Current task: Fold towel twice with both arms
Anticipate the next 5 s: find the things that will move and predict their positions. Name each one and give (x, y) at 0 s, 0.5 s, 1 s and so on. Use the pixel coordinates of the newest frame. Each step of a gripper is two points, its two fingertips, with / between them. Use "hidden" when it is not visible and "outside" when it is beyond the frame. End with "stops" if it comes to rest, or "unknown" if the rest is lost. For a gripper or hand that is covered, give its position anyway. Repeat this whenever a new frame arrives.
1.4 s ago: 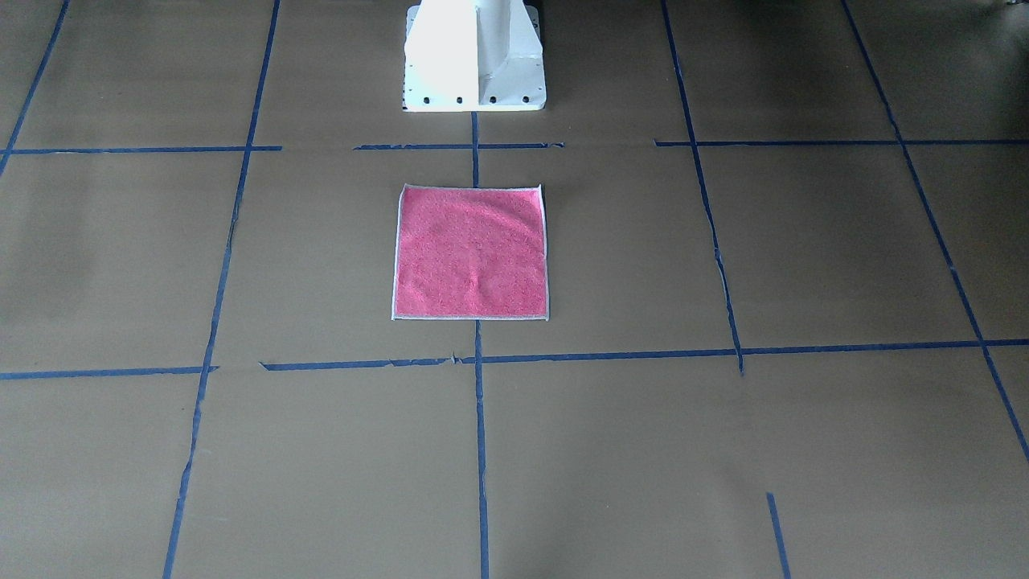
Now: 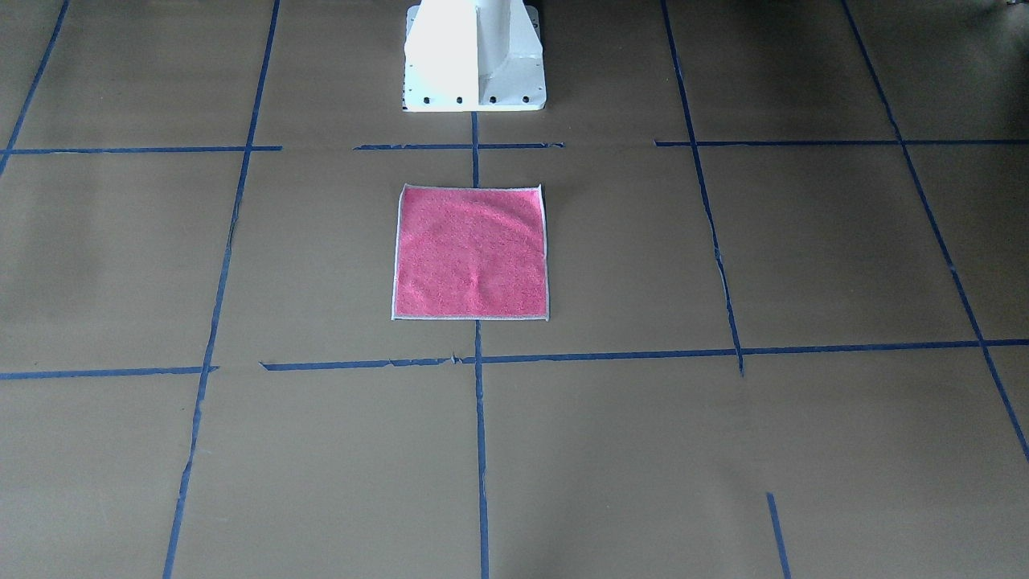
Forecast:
robot's left gripper: outside outside outside/(1023, 137) (979, 174)/(933, 172) (829, 201)/(786, 206) (687, 210)/(645, 221) (644, 209)/(602, 222) (636, 208)/(594, 222) (630, 205)/(588, 219) (599, 190)/(557, 204) (566, 179)/(529, 192)
robot's right gripper: outside outside outside (163, 181)/(110, 189) (350, 177)/(300, 175) (429, 168)/(382, 156) (430, 187)/(387, 172) (429, 195)/(394, 182) (413, 191)/(410, 190) stops

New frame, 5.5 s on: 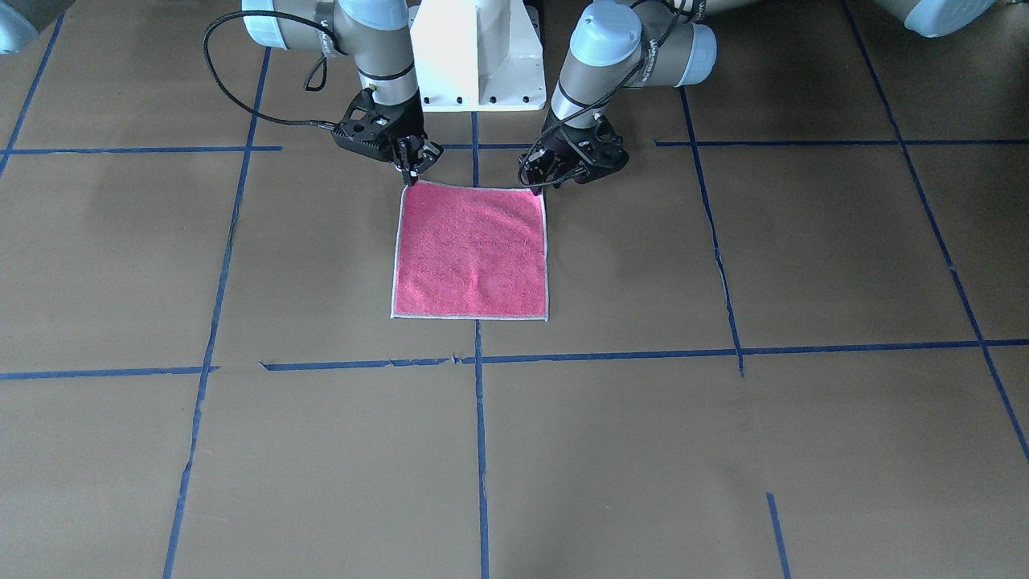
pink and grey towel: (471, 253) (468, 248) (465, 243) (462, 238) (462, 249) (463, 262) (463, 271) (463, 274) stops
robot's left gripper: (553, 186)/(533, 194) (541, 189)/(539, 190) (535, 187)/(535, 187) (526, 171)/(526, 171) (529, 183)/(529, 183) (530, 223)/(530, 223) (535, 246)/(535, 246) (534, 263)/(533, 263) (538, 274)/(538, 274) (538, 278)/(529, 283) (542, 257)/(513, 272)
robot's right gripper: (413, 183)/(413, 183) (414, 182)/(413, 181) (412, 180)/(412, 180) (397, 169)/(397, 169) (392, 187)/(392, 187) (396, 233)/(396, 233) (399, 266)/(399, 266) (399, 284)/(399, 284) (399, 292)/(396, 291) (403, 302)/(389, 293) (400, 285)/(369, 266)

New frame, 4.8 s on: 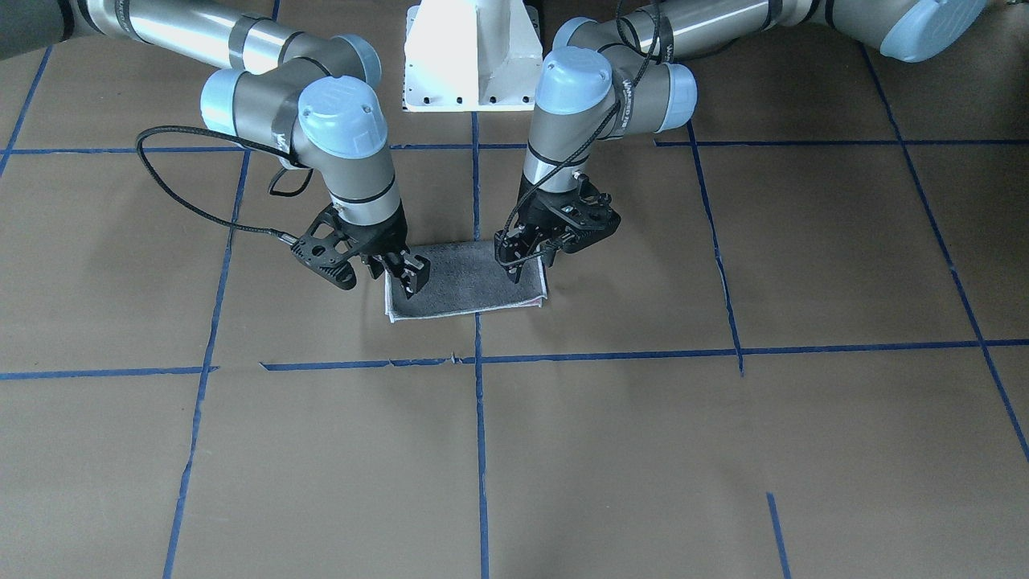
pink and grey towel: (465, 280) (465, 280) (465, 280) (465, 280) (465, 280) (467, 279) (457, 280) (436, 283) (420, 284) (405, 285) (403, 285)
robot's left gripper: (545, 266)/(514, 281) (540, 241)/(514, 259) (539, 234)/(515, 254) (538, 235)/(517, 253) (531, 241)/(523, 248) (533, 246)/(533, 246) (499, 247)/(499, 247) (427, 263)/(426, 263) (387, 261)/(386, 261) (367, 270)/(366, 270) (366, 258)/(328, 267)
robot's right gripper: (409, 295)/(379, 276) (374, 272)/(338, 252) (341, 268)/(294, 241) (332, 267)/(286, 240) (334, 266)/(287, 239) (335, 266)/(288, 239) (305, 266)/(258, 239) (216, 262)/(168, 237) (187, 258)/(138, 234) (181, 251)/(132, 227) (171, 244)/(122, 221)

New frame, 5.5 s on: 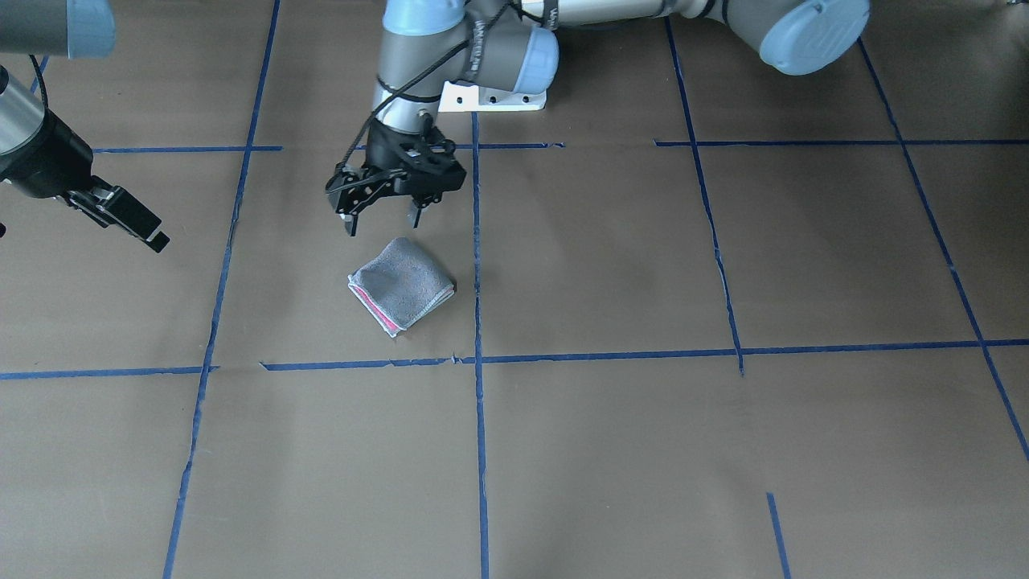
robot's left gripper: (411, 228)/(354, 235) (529, 222)/(471, 225) (710, 211)/(651, 206) (913, 171)/(848, 158) outside/(1004, 114) outside outside outside outside outside outside
robot's right gripper: (160, 245)/(111, 222) (106, 242)/(49, 228) (26, 241)/outside outside outside outside outside outside outside outside outside

